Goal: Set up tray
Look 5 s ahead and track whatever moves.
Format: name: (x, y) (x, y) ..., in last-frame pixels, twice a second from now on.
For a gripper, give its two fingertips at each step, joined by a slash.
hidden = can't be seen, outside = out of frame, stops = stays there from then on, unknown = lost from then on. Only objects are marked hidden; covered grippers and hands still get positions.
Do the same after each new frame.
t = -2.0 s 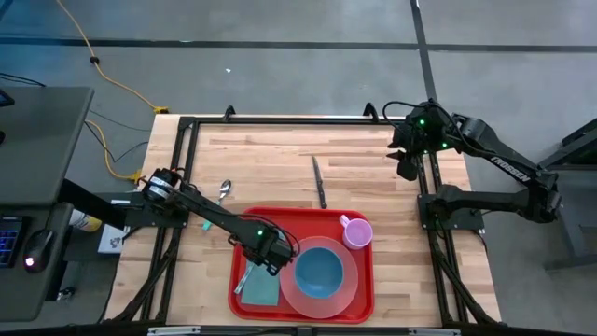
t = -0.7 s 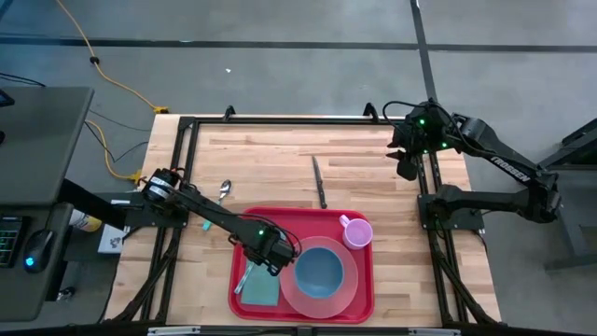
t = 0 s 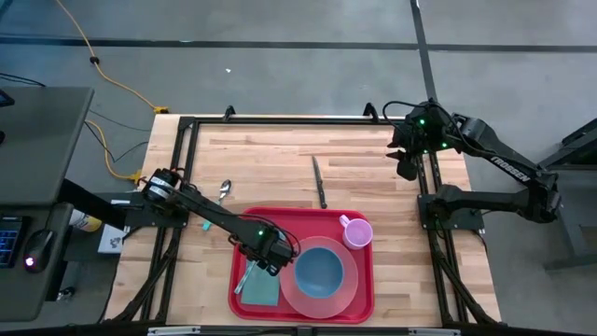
silver fork: (250, 267) (250, 267) (250, 267) (248, 266) (257, 268) (265, 270) (268, 267) stops
robot's left gripper: (251, 253)/(261, 261) (254, 253)/(260, 258) (255, 254)/(261, 259) (256, 257)/(256, 258) (263, 260)/(263, 260) (269, 257)/(270, 258) (272, 252)/(273, 253) (270, 252)/(273, 253) (271, 253)/(275, 253) (270, 252)/(277, 254) (272, 241)/(280, 244)

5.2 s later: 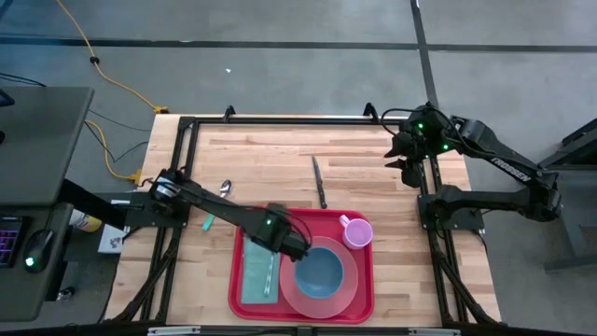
robot's left gripper: (272, 230)/(281, 232) (295, 186)/(303, 192) (254, 164)/(262, 171) (220, 175)/(227, 181) (209, 172)/(215, 179) (208, 169)/(213, 175) (208, 171)/(212, 178) (206, 174)/(209, 182) (203, 171)/(205, 179) (203, 175)/(204, 184) (203, 176)/(204, 184)
robot's right gripper: (385, 166)/(385, 158) (384, 168)/(384, 161) (386, 169)/(385, 162) (381, 165)/(382, 158) (360, 148)/(361, 143) (325, 154)/(328, 148) (310, 154)/(314, 149) (307, 171)/(313, 168) (320, 166)/(326, 163) (315, 192)/(325, 189) (314, 194)/(327, 191)

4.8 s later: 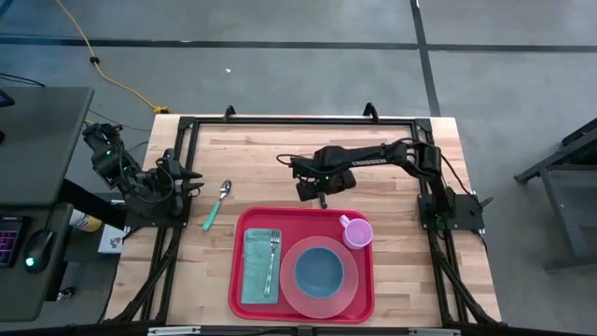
robot's right gripper: (317, 196)/(330, 193) (313, 189)/(325, 187) (313, 193)/(323, 190) (313, 193)/(322, 191) (310, 197)/(319, 195) (312, 197)/(319, 195) (312, 196)/(319, 194) (315, 195)/(317, 194) (315, 194)/(316, 193) (316, 186)/(317, 185) (315, 180)/(316, 180)

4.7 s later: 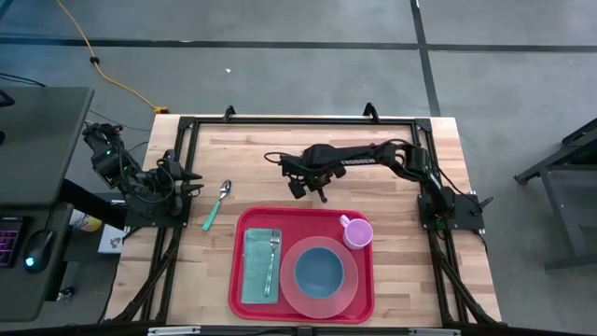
black-handled knife: (313, 176) (311, 173) (312, 188) (310, 237) (271, 260) (248, 278) (255, 275) (261, 271) (259, 262) stops
robot's left gripper: (202, 177)/(204, 186) (202, 177)/(204, 186) (202, 177)/(204, 186) (204, 181)/(205, 189) (206, 182)/(206, 191) (205, 190)/(204, 199) stops
robot's right gripper: (316, 184)/(317, 183) (313, 177)/(315, 176) (315, 193)/(316, 192) (314, 243)/(316, 242) (287, 279)/(288, 278) (260, 303)/(260, 302) (253, 290)/(254, 289) (260, 280)/(261, 279) (256, 267)/(257, 267) (260, 266)/(261, 265) (260, 267)/(264, 265)

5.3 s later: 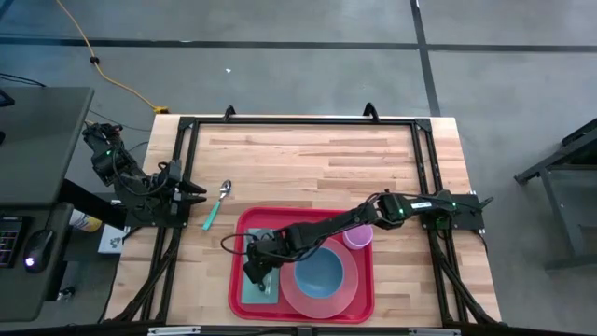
robot's left gripper: (207, 192)/(207, 200) (207, 192)/(206, 201) (207, 193)/(206, 201) (207, 189)/(207, 198) (206, 185)/(207, 193) (206, 177)/(207, 186) (212, 186)/(215, 192) (222, 219)/(226, 221) (245, 231)/(248, 232) (251, 227)/(256, 228) (250, 225)/(254, 228)
robot's right gripper: (260, 266)/(265, 263) (248, 252)/(253, 248) (257, 216)/(262, 210) (313, 163)/(319, 157) (363, 119)/(371, 114) (397, 112)/(403, 110) (400, 136)/(400, 136) (417, 139)/(417, 139) stops

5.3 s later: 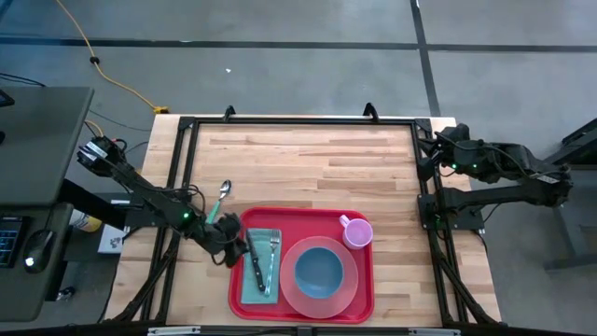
robot's left gripper: (247, 245)/(250, 252) (242, 250)/(240, 259) (247, 242)/(242, 251) (245, 245)/(238, 250) (253, 240)/(245, 241) (253, 241)/(245, 242) (259, 245)/(251, 247) (251, 274)/(242, 275) (268, 270)/(260, 271) (269, 270)/(260, 271) (262, 270)/(253, 271)

